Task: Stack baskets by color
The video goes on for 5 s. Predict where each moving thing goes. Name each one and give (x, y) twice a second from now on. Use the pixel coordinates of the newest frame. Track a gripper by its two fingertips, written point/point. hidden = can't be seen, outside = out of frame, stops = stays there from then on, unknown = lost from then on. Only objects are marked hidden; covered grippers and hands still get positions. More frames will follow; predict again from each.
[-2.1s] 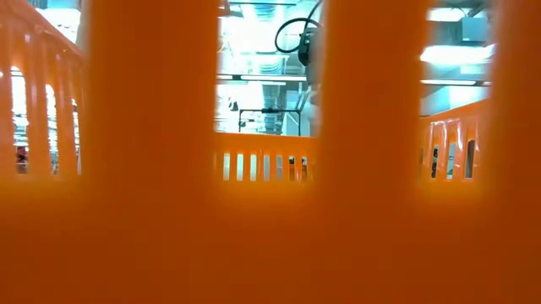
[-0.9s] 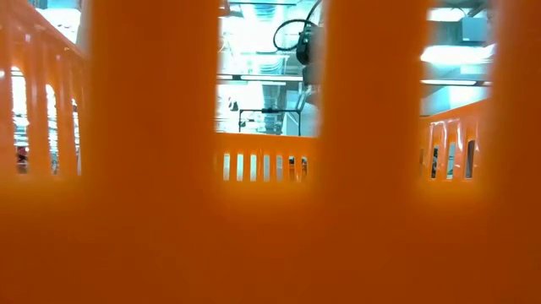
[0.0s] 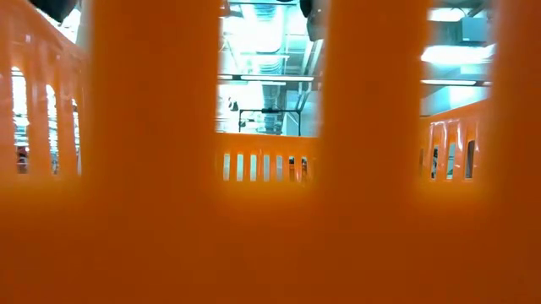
white plastic bin: hidden hidden hidden (254, 160) (254, 160) (254, 160) (265, 158) (266, 101) (270, 16) (242, 45) (233, 102)
left gripper: (127, 42)/(152, 21) (144, 114)/(173, 106) (163, 114)/(200, 99) (182, 114)/(227, 91) outside outside outside outside outside outside outside
right gripper: (331, 72)/(355, 74) (331, 68)/(355, 69) outside outside (283, 56)/(298, 73) (268, 101)/(291, 110) (263, 143)/(280, 145) (268, 103)/(275, 105) (286, 21)/(292, 23) (272, 81)/(277, 85) (263, 128)/(267, 132)

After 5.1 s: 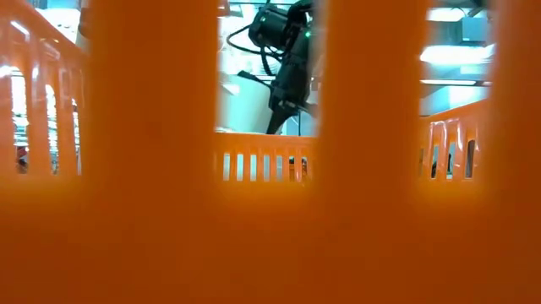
white plastic bin: (232, 114) (239, 123) (241, 125) (240, 126) (238, 130) (241, 137) (240, 145) (240, 154) (240, 154) hidden (240, 154)
orange slotted basket: (270, 160) (270, 160) (270, 160) (270, 160) (270, 160) (270, 160) (270, 160) (270, 160) (270, 160) (349, 148) (365, 61)
right gripper: (262, 135)/(266, 139) (272, 139)/(276, 144) (275, 141)/(278, 144) (273, 140)/(277, 144) (268, 136)/(275, 142) (270, 138)/(286, 144) outside outside (397, 97)/(414, 106) (440, 70)/(453, 75) (403, 15)/(412, 16)

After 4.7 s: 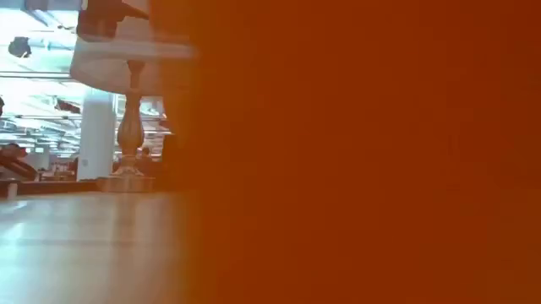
orange slotted basket: (380, 144) (356, 40) (342, 73) (327, 121) (315, 159) (317, 162) (316, 169) (315, 177) stops
left gripper: (152, 19)/(159, 0) (158, 23)/(166, 3) (165, 38)/(174, 17) (163, 47)/(173, 29) (160, 55)/(171, 39) (160, 56)/(171, 40) (160, 56)/(171, 40) (163, 49)/(172, 31) outside outside (123, 0)/(106, 0)
right gripper: (456, 59)/(469, 63) (380, 12)/(388, 13) (355, 74)/(360, 76) (339, 121)/(344, 123) (326, 159)/(330, 160) (326, 159)/(330, 160) (323, 155)/(332, 157) (318, 105)/(330, 109) outside outside (435, 0)/(423, 0)

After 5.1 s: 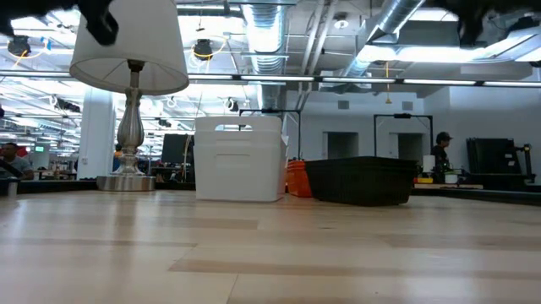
left gripper: (123, 0)/(106, 0) (132, 21)/(110, 0) (127, 32)/(104, 8) (122, 44)/(97, 15) (120, 49)/(95, 19) stops
right gripper: (435, 0)/(423, 0) (441, 19)/(432, 41) (433, 39)/(427, 58) (425, 60)/(421, 75) (422, 68)/(419, 82) stops

